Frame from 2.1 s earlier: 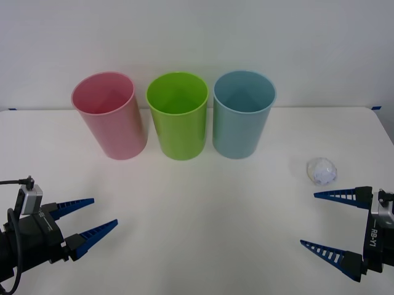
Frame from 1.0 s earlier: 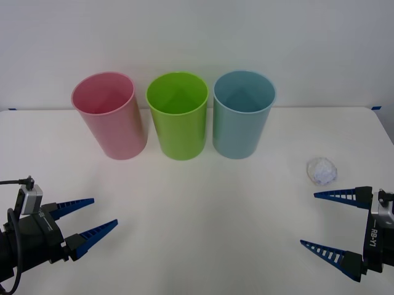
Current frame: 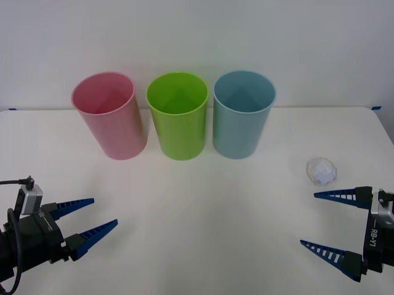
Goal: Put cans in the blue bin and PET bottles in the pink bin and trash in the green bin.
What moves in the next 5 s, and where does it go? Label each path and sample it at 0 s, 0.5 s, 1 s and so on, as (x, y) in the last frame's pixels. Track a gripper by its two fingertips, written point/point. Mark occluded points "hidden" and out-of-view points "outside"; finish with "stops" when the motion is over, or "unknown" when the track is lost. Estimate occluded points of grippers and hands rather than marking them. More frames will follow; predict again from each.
robot's right gripper: (304, 240)/(316, 197) (318, 219)/(333, 175) (346, 194)/(367, 158) (351, 182)/(380, 155) (346, 172)/(376, 151) (335, 169)/(363, 149) (325, 178)/(351, 159) (318, 178)/(344, 159) (315, 178)/(340, 160) (309, 177)/(334, 159) (308, 181)/(332, 163)

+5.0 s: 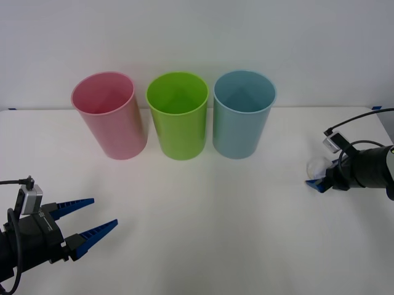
crumpled white paper ball: (322, 171) (322, 171) (320, 169) (317, 166) (328, 171) (345, 198) (356, 207) (334, 165) (274, 103) (220, 74) (196, 61)
robot's right gripper: (308, 181)/(332, 163) (308, 181)/(332, 162) (312, 178)/(326, 167) (312, 170)/(317, 166) (323, 175)/(327, 170) (336, 199)/(340, 193) (347, 219)/(351, 212) (327, 166)/(331, 159) (264, 107)/(269, 101) (210, 80)/(216, 76) (187, 66)/(193, 63)

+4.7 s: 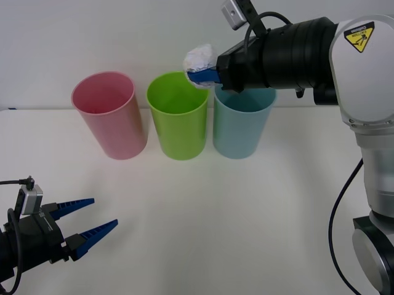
crumpled white paper ball: (203, 66) (190, 55) (183, 58) (178, 62) (178, 70) (179, 77) (182, 83) (182, 87) (181, 120) hidden hidden
robot's right gripper: (196, 72)/(201, 68) (183, 61)/(189, 58) (175, 62)/(181, 58) (171, 68)/(176, 65) (171, 75)/(176, 72) (173, 82)/(178, 78) (177, 88)/(182, 84) (177, 90)/(182, 86) (167, 101)/(191, 78) (166, 101)/(191, 78) (171, 62)/(200, 39)

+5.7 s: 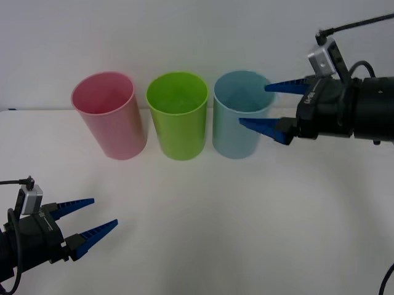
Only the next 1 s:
robot's right gripper: (244, 121)/(266, 92) (277, 177)/(294, 140) (300, 211)/(313, 170)

